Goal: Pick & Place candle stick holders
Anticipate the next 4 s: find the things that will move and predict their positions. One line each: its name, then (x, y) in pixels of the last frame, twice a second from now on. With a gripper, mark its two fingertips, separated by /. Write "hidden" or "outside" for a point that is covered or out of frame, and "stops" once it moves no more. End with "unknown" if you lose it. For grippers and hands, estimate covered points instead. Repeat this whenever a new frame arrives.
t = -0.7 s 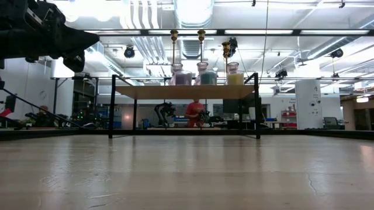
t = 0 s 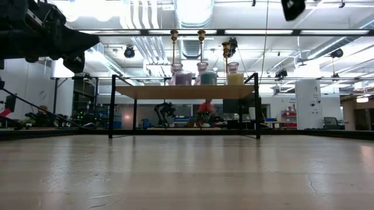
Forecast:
robot's right gripper: outside (297, 4)/(297, 4) (310, 20)/(310, 20) (315, 24)/(315, 24) (313, 46)/(313, 46) (312, 52)/(312, 52) stops

